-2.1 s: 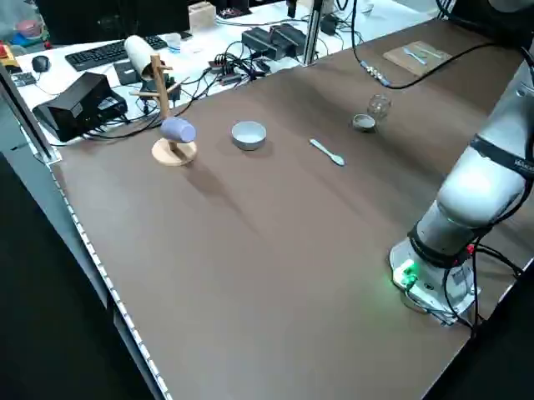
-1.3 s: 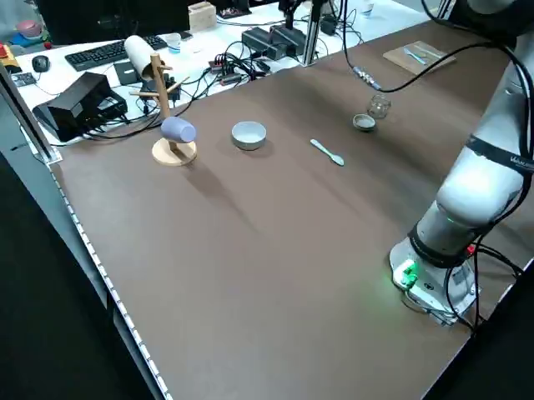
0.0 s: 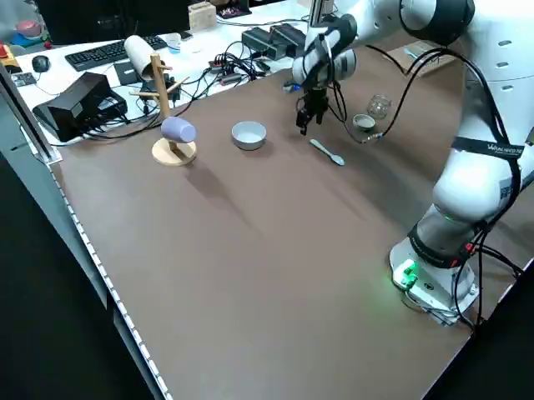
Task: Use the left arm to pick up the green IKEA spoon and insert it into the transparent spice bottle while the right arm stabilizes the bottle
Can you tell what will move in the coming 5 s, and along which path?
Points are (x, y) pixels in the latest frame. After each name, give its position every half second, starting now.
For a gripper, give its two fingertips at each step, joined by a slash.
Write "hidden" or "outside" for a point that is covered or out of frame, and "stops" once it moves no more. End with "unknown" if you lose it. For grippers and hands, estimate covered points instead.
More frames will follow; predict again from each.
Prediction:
light green plastic spoon: (328, 153) (328, 153) (328, 153) (328, 135) (328, 113) (328, 95) (329, 93) (329, 92) (326, 92) (341, 86) (355, 80)
left gripper: (303, 134)/(319, 123) (308, 140)/(319, 133) (314, 147)/(319, 143) (314, 127)/(318, 124) (313, 104)/(318, 102) (313, 85)/(318, 83) (316, 83)/(321, 81) (318, 82)/(323, 80) (318, 80)/(324, 79) (334, 73)/(340, 72) (351, 66)/(356, 65)

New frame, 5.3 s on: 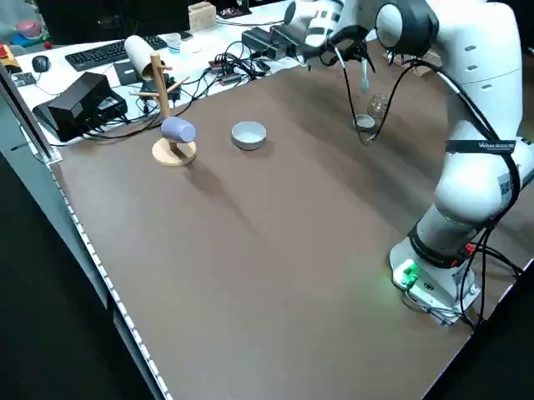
light green plastic spoon: (365, 77) (370, 82) (375, 87) (379, 91) (379, 95) (380, 98) (380, 100) stops
left gripper: (361, 62)/(367, 60) (367, 68)/(372, 66) (372, 75)/(377, 72) (375, 81)/(380, 77) (374, 85)/(379, 82) (373, 89)/(378, 86) (373, 93)/(377, 90) (372, 96)/(376, 92) (372, 97)/(374, 92) (375, 100)/(367, 87) (353, 80)/(354, 70)
right gripper: (389, 64)/(406, 72) (383, 78)/(401, 87) (377, 92)/(396, 102) (373, 102)/(392, 112) (375, 104)/(390, 113) (375, 105)/(390, 113) (375, 105)/(390, 113) (375, 105)/(390, 113) (375, 105)/(390, 113) (375, 105)/(390, 113) (375, 102)/(391, 109)

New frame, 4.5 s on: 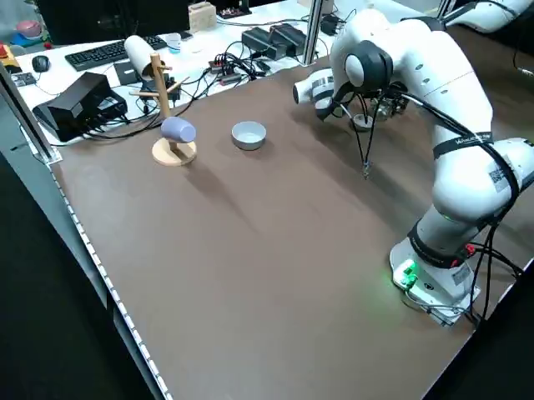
left gripper: (375, 100)/(366, 87) (352, 79)/(353, 69) (328, 58)/(340, 51) (305, 37)/(327, 34) (294, 23)/(318, 20) (290, 21)/(314, 18) (288, 23)/(313, 21) (287, 25)/(311, 23) (292, 21)/(316, 18) stops
right gripper: (375, 105)/(390, 113) (375, 101)/(391, 109) (375, 98)/(393, 105) (375, 93)/(395, 100) (382, 78)/(402, 80) outside outside outside outside outside outside

